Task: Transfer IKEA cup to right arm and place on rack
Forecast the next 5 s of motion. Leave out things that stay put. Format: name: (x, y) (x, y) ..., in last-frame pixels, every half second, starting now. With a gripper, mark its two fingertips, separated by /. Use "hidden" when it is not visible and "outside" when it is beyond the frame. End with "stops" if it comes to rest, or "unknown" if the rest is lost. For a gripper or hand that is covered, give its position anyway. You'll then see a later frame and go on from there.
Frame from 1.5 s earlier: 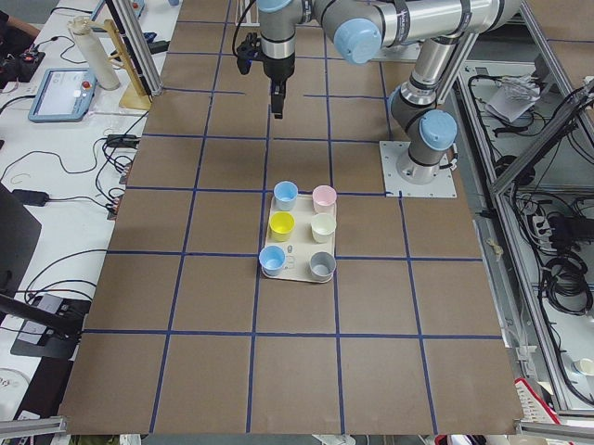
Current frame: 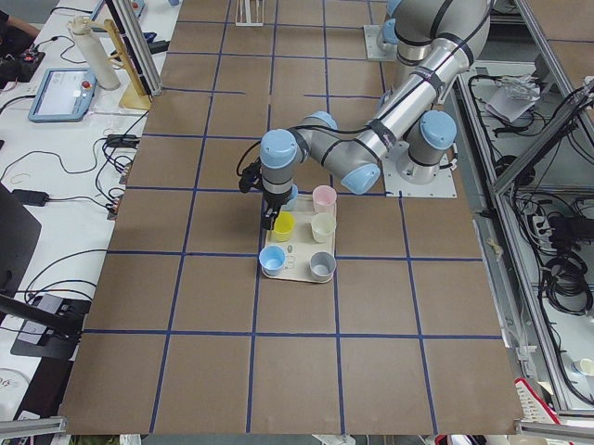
yellow plastic cup: (281, 225) (281, 225) (281, 225) (282, 225) (284, 225) (286, 225) (286, 222) (287, 187) (292, 130) (285, 54) (278, 21)
robot's left gripper: (271, 230)/(283, 207) (274, 239)/(282, 215) (281, 246)/(287, 223) (282, 243)/(287, 224) (283, 243)/(288, 225) (285, 237)/(286, 232) (283, 231)/(283, 231) (284, 202)/(284, 201) (291, 139)/(291, 138) (285, 65)/(285, 65) (281, 33)/(281, 32)

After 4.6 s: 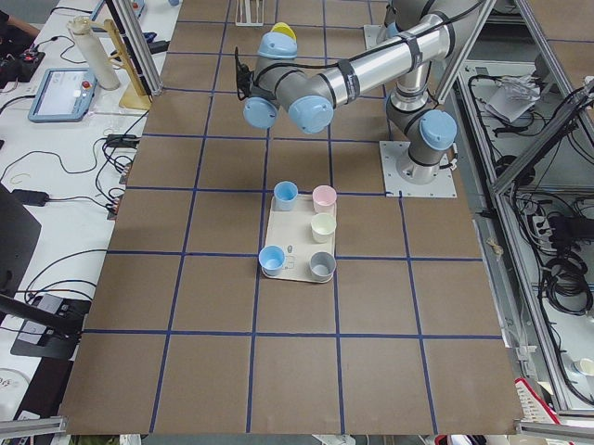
yellow plastic cup: (283, 36) (276, 16) (276, 10) hidden hidden hidden hidden hidden hidden hidden hidden
robot's left gripper: (285, 54)/(285, 53) (280, 28)/(280, 27) (280, 22)/(280, 22) (285, 12)/(285, 12) (283, 3)/(283, 2) stops

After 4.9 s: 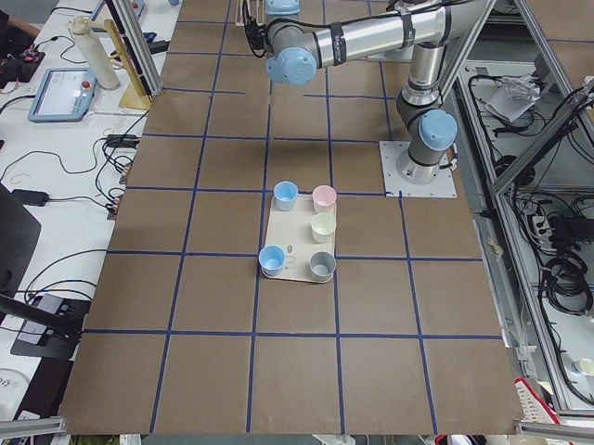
robot's left gripper: outside (282, 0)/outside (282, 6)/outside (281, 10)/outside (274, 30)/(266, 1) (264, 56)/(253, 28) (258, 66)/(246, 39) (272, 77)/(263, 49) (283, 84)/(280, 62) (292, 74)/(293, 56) (286, 79)/(289, 60)

